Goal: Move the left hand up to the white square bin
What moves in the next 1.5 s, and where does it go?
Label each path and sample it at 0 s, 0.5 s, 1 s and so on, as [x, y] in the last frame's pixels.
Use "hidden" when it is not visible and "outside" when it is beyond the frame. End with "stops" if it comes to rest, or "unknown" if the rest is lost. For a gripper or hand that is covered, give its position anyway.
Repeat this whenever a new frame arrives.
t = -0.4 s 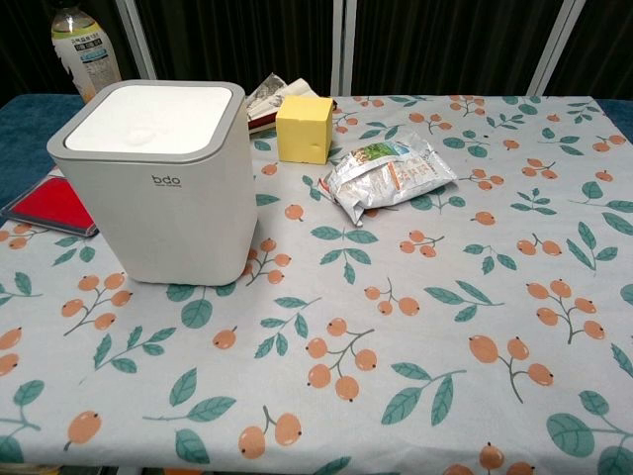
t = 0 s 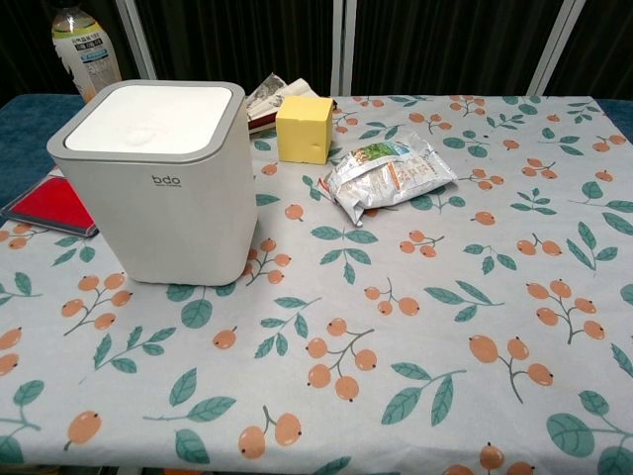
white bin lid: [150, 119] [150, 119] [150, 119] [144, 83]

